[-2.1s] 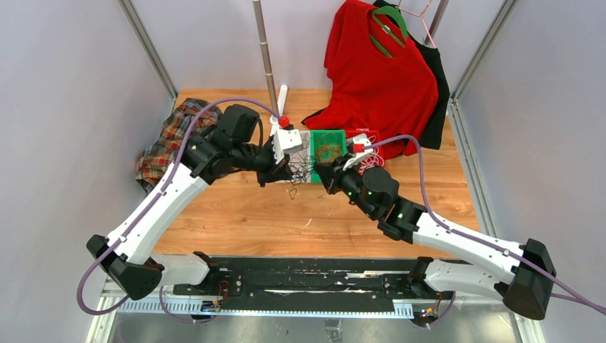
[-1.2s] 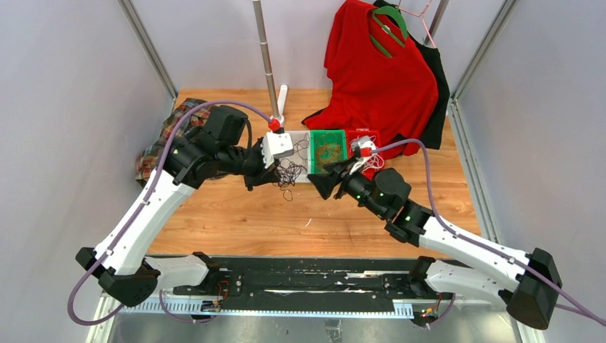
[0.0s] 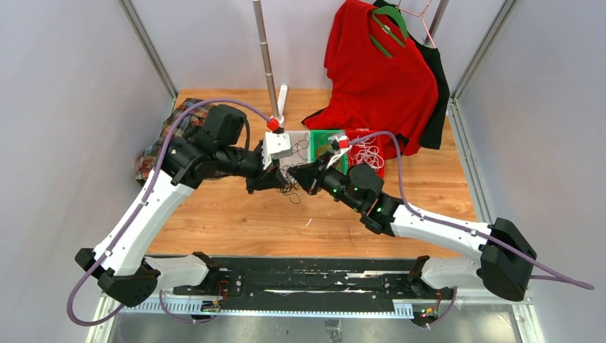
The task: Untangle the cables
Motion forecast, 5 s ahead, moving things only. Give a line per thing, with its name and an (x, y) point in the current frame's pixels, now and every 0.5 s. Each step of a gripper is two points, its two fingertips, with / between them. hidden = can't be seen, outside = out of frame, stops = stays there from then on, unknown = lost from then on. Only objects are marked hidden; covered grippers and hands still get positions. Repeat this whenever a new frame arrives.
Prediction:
thin black cable: (289, 180) (325, 179) (334, 183) (308, 187) (302, 177) (302, 177) (288, 171) (285, 174) (290, 173) (293, 173) (288, 177)
thin black cable: (292, 185) (327, 182) (335, 185) (309, 192) (307, 187) (308, 184) (292, 175) (289, 177) (296, 180) (299, 178) (302, 177)
robot's left gripper: (286, 184)/(286, 186) (280, 182)/(280, 184) (260, 170)/(270, 199) (275, 167)/(285, 194) (288, 171)/(296, 187) (294, 182)/(294, 183) (283, 175)/(283, 175) (284, 173)/(284, 173) (288, 178)/(288, 178) (289, 187)/(289, 187) (272, 189)/(272, 189)
robot's right gripper: (289, 169)/(290, 168) (322, 156)/(323, 156) (323, 146)/(324, 146) (293, 138)/(294, 138) (283, 136)/(283, 135) (280, 137)/(280, 137) (297, 158)/(310, 146) (289, 170)/(304, 156) (277, 165)/(289, 154) (296, 154)/(304, 150) (328, 142)/(332, 142)

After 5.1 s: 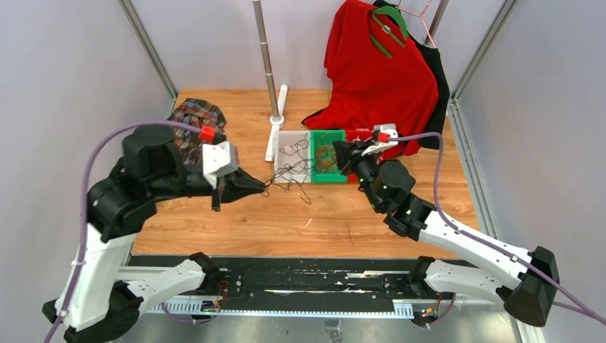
thin black cable: (288, 177) (261, 151) (176, 104) (117, 79) (132, 83) (241, 175) (255, 187) (256, 194) (245, 212) stops
thin black cable: (302, 177) (308, 162) (310, 175) (314, 192) (317, 201) (294, 200) (286, 199) stops
robot's left gripper: (266, 188)/(266, 188) (210, 143)/(210, 143) (98, 64)/(98, 64) (29, 17)/(29, 17) (29, 12)/(29, 12) (202, 118)/(203, 118) (216, 155)/(217, 155) (226, 176)/(231, 186) (236, 188)/(243, 214) (234, 177)/(248, 193) (242, 176)/(252, 180)
robot's right gripper: (335, 141)/(338, 140) (361, 149)/(363, 149) (360, 174)/(362, 174) (353, 208)/(354, 207) (352, 214)/(357, 214) (343, 206)/(348, 205) (345, 209)/(349, 207) (348, 209)/(352, 208) (350, 207)/(355, 205) (346, 205)/(352, 202) (345, 201)/(352, 199)

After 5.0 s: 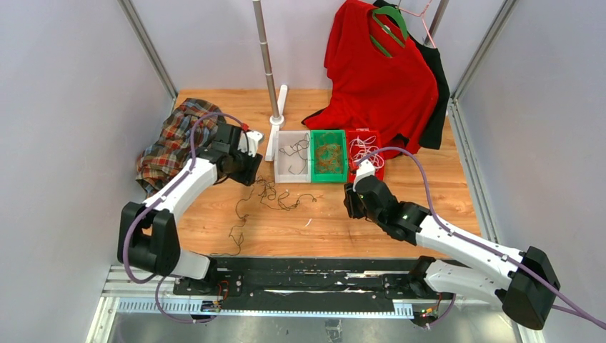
thin black cable: (245, 212) (244, 211) (241, 199) (244, 174) (244, 183) (245, 181) (234, 175) (221, 176) (224, 168) (226, 163) (218, 173)
thin black cable: (286, 199) (285, 199) (282, 196) (276, 188) (272, 188) (266, 187) (253, 184) (235, 201) (237, 189) (240, 179) (233, 199)
robot's left gripper: (243, 175)/(254, 181) (245, 178)/(255, 181) (245, 171)/(245, 171) (243, 148)/(243, 148) (237, 154)/(237, 154) (237, 157)/(237, 157) (226, 146)/(226, 146) (204, 121)/(204, 121) stops
robot's right gripper: (345, 201)/(352, 199) (345, 200)/(351, 198) (345, 199)/(351, 197) (306, 181)/(320, 172) (257, 167)/(272, 155) (252, 164)/(265, 154) (254, 174)/(261, 169) (274, 199)/(282, 193) (275, 191)/(290, 178) (244, 188)/(260, 169) (242, 183)/(244, 180)

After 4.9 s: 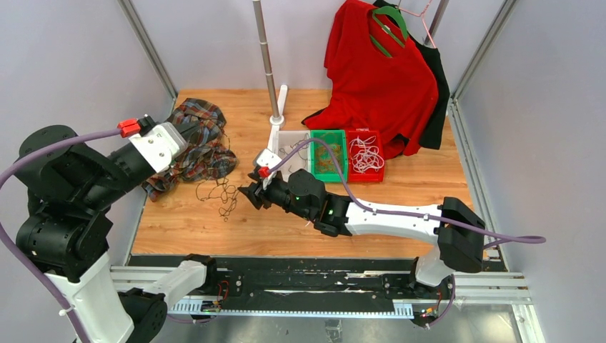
thin black cable: (216, 173) (224, 172) (223, 171) (215, 160) (206, 150) (183, 121) (223, 138) (248, 123) (274, 107) (295, 109) (298, 132)
thin black cable: (227, 199) (245, 200) (249, 203) (267, 207) (285, 210) (298, 209) (305, 215) (311, 219) (317, 219) (322, 219) (325, 220)
robot's left gripper: (203, 122)/(203, 122) (202, 122)/(202, 122) (202, 121)/(202, 121) (202, 120)/(202, 120) (191, 111)/(191, 111) (164, 83)/(164, 83) (203, 91)/(203, 91) (247, 87)/(247, 87) (273, 71)/(273, 71) (301, 66)/(301, 66) (300, 110)/(300, 110)
robot's right gripper: (238, 188)/(247, 176) (251, 184)/(253, 183) (253, 190)/(262, 174) (241, 186)/(243, 181) (274, 192)/(274, 192) (313, 200)/(313, 200) (318, 200)/(318, 200) (324, 207)/(325, 207) (328, 208)/(329, 208) (337, 207)/(337, 207) (339, 207)/(340, 207)

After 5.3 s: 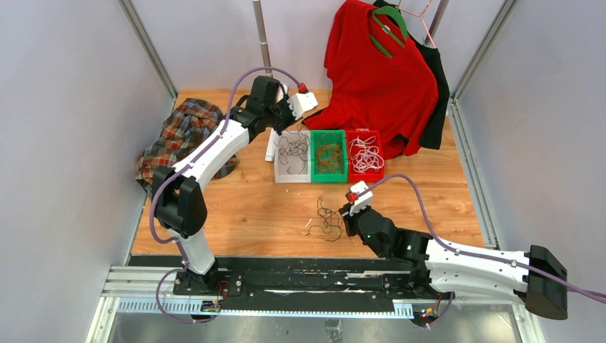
thin black cable: (326, 221) (326, 221) (326, 221) (320, 216) (292, 213) (281, 213) (279, 205) (278, 192) (277, 182) (276, 192) (275, 198)
robot's left gripper: (294, 121)/(294, 121) (292, 138)/(292, 138) (293, 145)/(295, 148) (283, 128)/(294, 153) (284, 168)/(283, 197) (279, 193)/(279, 198) (276, 190)/(276, 190) (275, 177)/(275, 177) (268, 163)/(268, 163) (269, 182)/(269, 182) (269, 184)/(269, 184)
robot's right gripper: (340, 209)/(340, 208) (340, 210)/(341, 210) (341, 210)/(341, 210) (335, 203)/(335, 203) (298, 191)/(299, 191) (283, 193)/(284, 193) (282, 194)/(288, 189) (289, 198)/(295, 194) (304, 205)/(313, 200) (299, 149)/(312, 133) (268, 184)/(274, 164)

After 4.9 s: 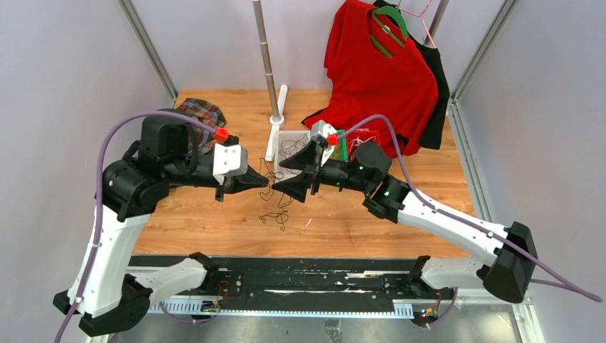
thin black cable: (275, 197) (276, 200) (286, 176) (298, 145) (295, 155) (293, 161) stops
robot's left gripper: (269, 184)/(269, 184) (269, 184)/(269, 184) (281, 154)/(281, 154) (290, 123)/(290, 123) (289, 131)/(289, 131) (296, 146)/(296, 146) (286, 141)/(301, 158) (268, 118)/(289, 135) (210, 118)/(238, 130) (199, 175)/(224, 178) (204, 166)/(228, 168)
robot's right gripper: (273, 184)/(279, 164) (265, 170)/(271, 159) (318, 170)/(336, 163) (349, 165)/(368, 162) (351, 169)/(369, 166) (356, 169)/(375, 167) (354, 171)/(375, 167) (351, 168)/(374, 164) (359, 164)/(383, 162) (398, 163)/(421, 168) (423, 176)/(444, 183)

